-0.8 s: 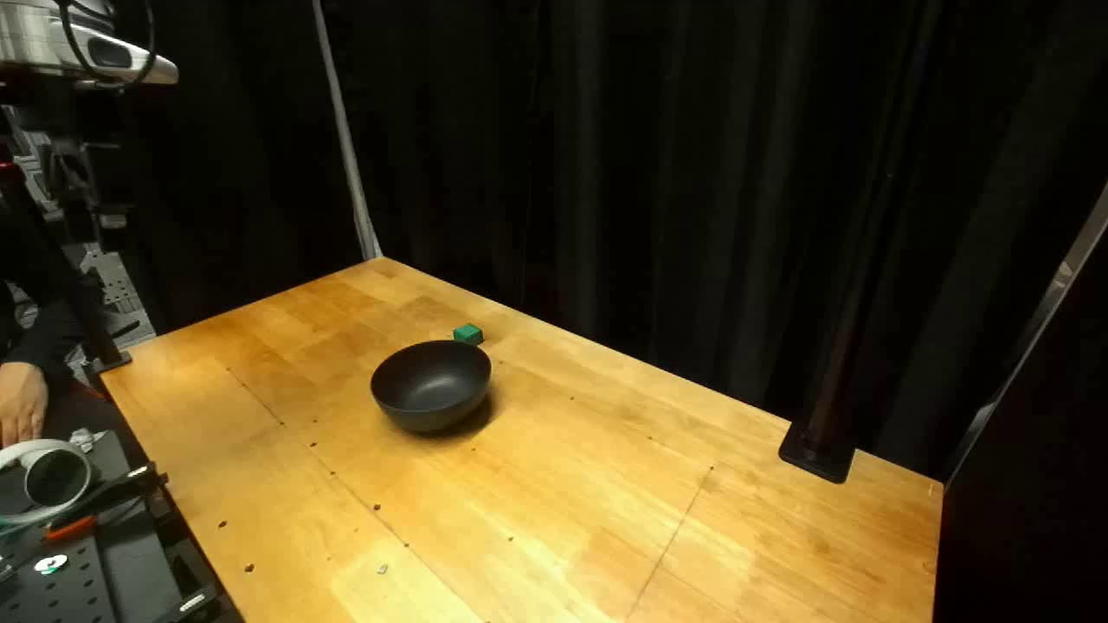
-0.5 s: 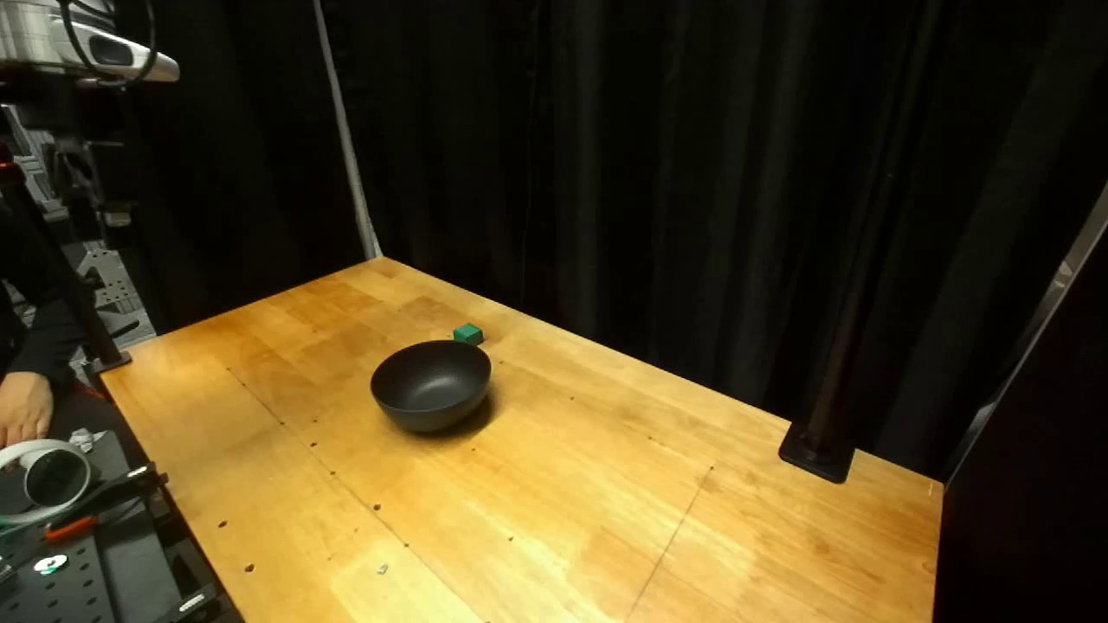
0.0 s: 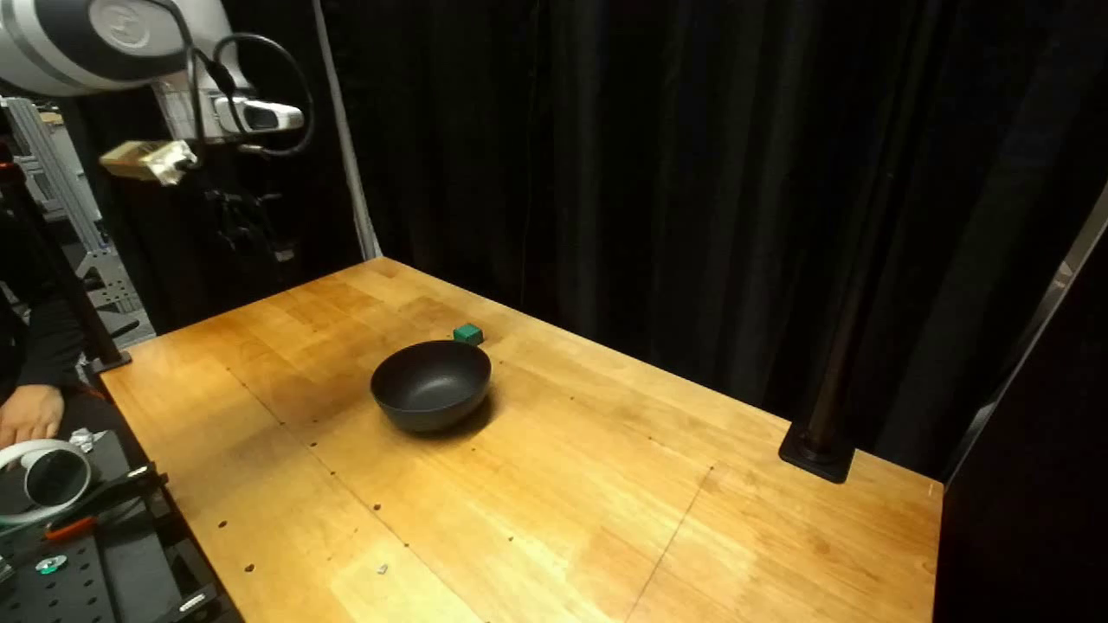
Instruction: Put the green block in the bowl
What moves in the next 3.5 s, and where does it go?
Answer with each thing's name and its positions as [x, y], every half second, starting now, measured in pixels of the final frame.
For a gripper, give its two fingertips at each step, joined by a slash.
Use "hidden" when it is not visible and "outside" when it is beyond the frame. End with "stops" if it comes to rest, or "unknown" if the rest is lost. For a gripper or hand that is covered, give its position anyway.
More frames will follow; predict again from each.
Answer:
green block: [467, 336] [467, 336] [467, 336] [467, 336] [466, 335] [463, 345] [457, 368] [451, 391]
gripper: [288, 276]/[254, 268] [387, 315]/[354, 307] [441, 315]/[412, 310] [476, 332]/[447, 326] [477, 340]/[453, 334] [472, 340]/[457, 336] [439, 309]/[426, 308] [412, 325]/[399, 318]

